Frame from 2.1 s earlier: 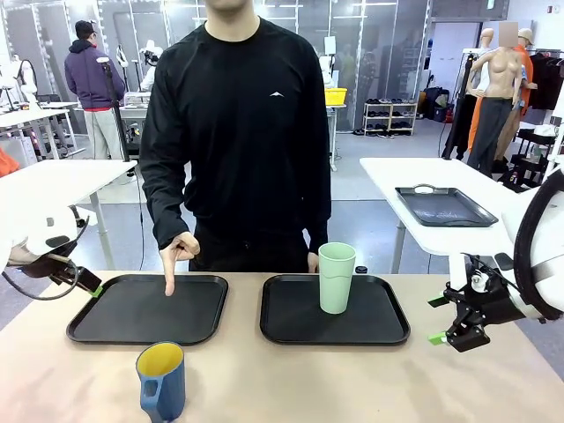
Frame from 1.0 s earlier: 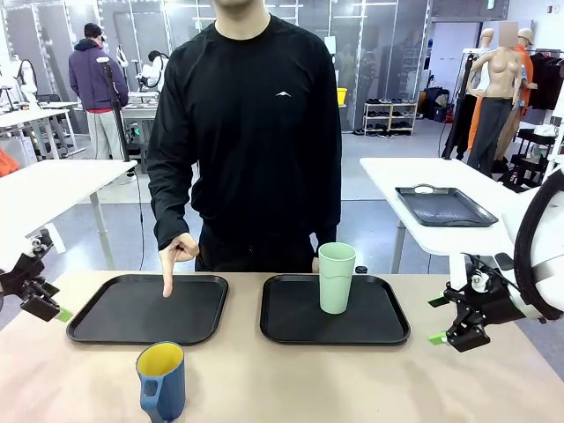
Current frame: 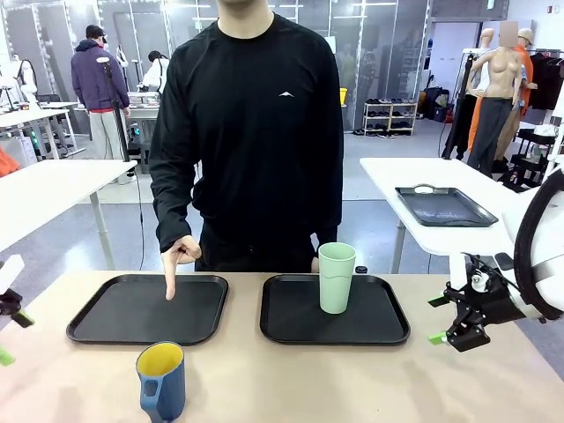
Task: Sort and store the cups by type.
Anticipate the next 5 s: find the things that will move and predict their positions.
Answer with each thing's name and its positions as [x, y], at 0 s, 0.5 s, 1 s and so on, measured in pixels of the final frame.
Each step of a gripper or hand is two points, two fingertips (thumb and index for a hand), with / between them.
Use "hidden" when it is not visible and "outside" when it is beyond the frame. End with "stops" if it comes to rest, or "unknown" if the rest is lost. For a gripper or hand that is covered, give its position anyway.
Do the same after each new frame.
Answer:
hand on the left: [193, 260]/[169, 299] [192, 261]/[168, 300] [190, 262]/[165, 300] [191, 262]/[167, 299] [196, 260]/[173, 298] [200, 260]/[177, 298] [204, 262]/[183, 300] [204, 263]/[184, 302] [204, 265]/[184, 304] stops
robot's left gripper: [10, 366]/[32, 329] [31, 373]/[60, 338] [47, 333]/[73, 308] [50, 329]/[76, 306] [51, 335]/[78, 309] [70, 343]/[95, 307] [105, 355]/[128, 317] [112, 366]/[135, 327] [117, 361]/[140, 324] [128, 370]/[154, 336] [127, 378]/[156, 343]

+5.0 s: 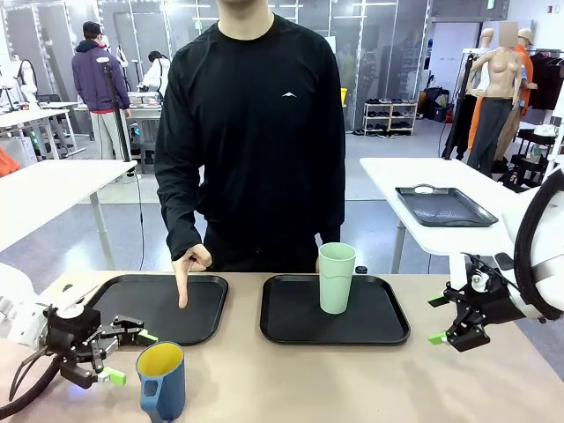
blue mug with yellow interior: [161, 382] [161, 382] [161, 382] [161, 384] [161, 384] [162, 384] [163, 382] [160, 366] [150, 332] [140, 298] [132, 272]
hand on the left: [204, 268]/[182, 307] [204, 268]/[183, 308] [205, 268]/[184, 308] [205, 268]/[184, 308] [206, 269]/[185, 308] [205, 269]/[186, 308] [202, 267]/[190, 295] [200, 254]/[193, 259] outside outside outside
robot's left gripper: [127, 378]/[156, 343] [138, 379]/[167, 343] [142, 392]/[172, 355] [145, 397]/[176, 360] [151, 401]/[182, 365] [157, 397]/[185, 366] [169, 388]/[183, 373] [155, 375]/[180, 347] [135, 316]/[154, 291] [132, 277]/[146, 253] [132, 278]/[146, 255]

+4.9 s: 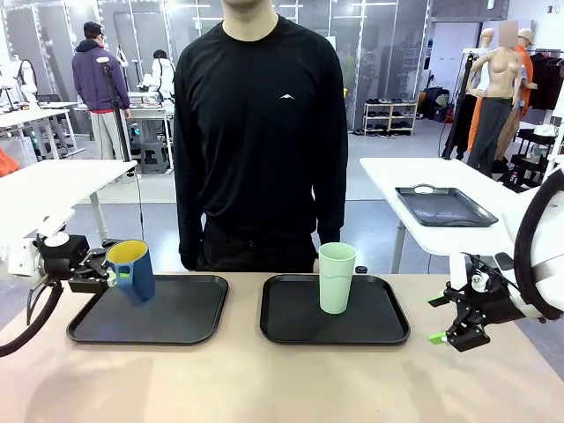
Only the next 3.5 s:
blue mug with yellow interior: [131, 271] [134, 276] [138, 281] [139, 286] stops
robot's left gripper: [132, 278]/[146, 255] [134, 283]/[147, 261] [142, 287]/[152, 266] [140, 293]/[150, 273] [136, 297]/[149, 272] [129, 296]/[141, 272] [117, 289]/[126, 266] [96, 285]/[103, 263]

